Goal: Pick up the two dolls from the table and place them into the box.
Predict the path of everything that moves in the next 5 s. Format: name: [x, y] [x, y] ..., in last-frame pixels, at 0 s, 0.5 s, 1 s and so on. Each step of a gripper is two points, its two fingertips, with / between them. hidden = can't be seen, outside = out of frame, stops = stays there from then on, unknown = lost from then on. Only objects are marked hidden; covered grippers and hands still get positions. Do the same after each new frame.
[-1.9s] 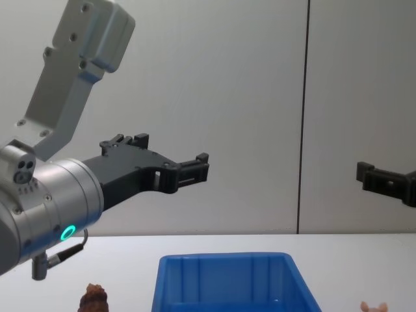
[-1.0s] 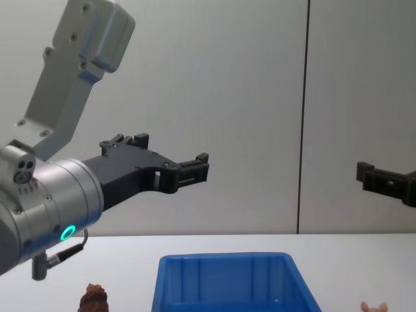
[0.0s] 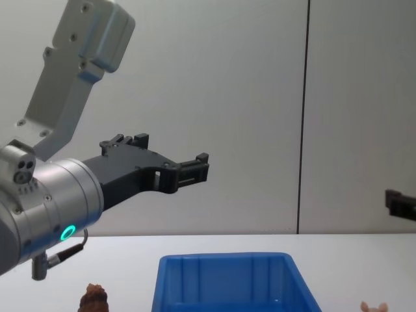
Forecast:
blue round toy: hidden hidden hidden hidden hidden hidden hidden [368, 238] [294, 227] [234, 264] [209, 303]
right gripper: [389, 198]/[415, 182] [411, 238]/[415, 224] outside outside outside outside outside [358, 226]/[384, 221] [283, 217]/[305, 210] [230, 233]/[258, 221] [241, 243]/[284, 226]

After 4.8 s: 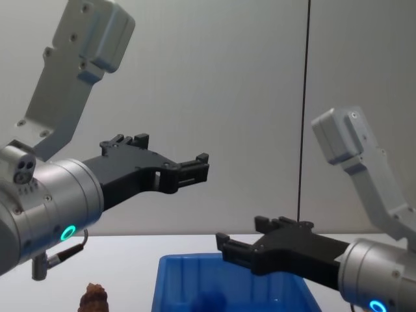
pink toy pig: [374, 308] [374, 308] [374, 308] [374, 308] [374, 308] [374, 308] [371, 307] [370, 293] [359, 261] hidden hidden
right gripper: [221, 241]/[260, 224] [271, 247]/[321, 229] [320, 252]/[382, 235] outside outside outside outside outside [333, 276]/[377, 268] [272, 256]/[319, 242] [236, 243]/[288, 224]

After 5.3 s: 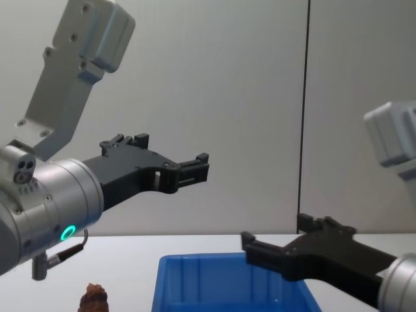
brown toy lion: [94, 300] [94, 300] [94, 300] [94, 300] [94, 300] [94, 300] [94, 300] [91, 300] [101, 283] [119, 254] [138, 225]
left gripper: [143, 141]/[203, 163] [141, 142]/[202, 164] [124, 155]/[186, 175] [94, 190]/[157, 205] [74, 236]/[136, 246] [73, 270]/[132, 281] [77, 293]/[134, 306] [79, 307]/[116, 311] [92, 293]/[118, 294] [111, 260]/[136, 264] [131, 228]/[154, 234]
right gripper: [246, 240]/[303, 222] [303, 239]/[365, 224] [348, 239]/[409, 227] [364, 240]/[415, 228] [369, 240]/[415, 228] stops

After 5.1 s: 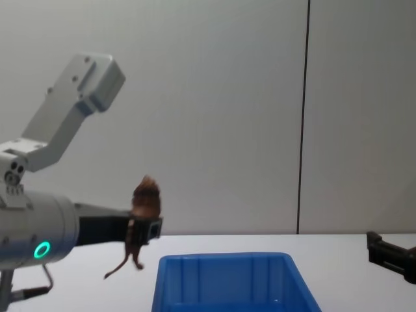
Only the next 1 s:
brown toy lion: [142, 220] [217, 277] [238, 304]
left gripper: [135, 222]/[158, 228] [170, 175]/[210, 184] [204, 135]/[259, 143]

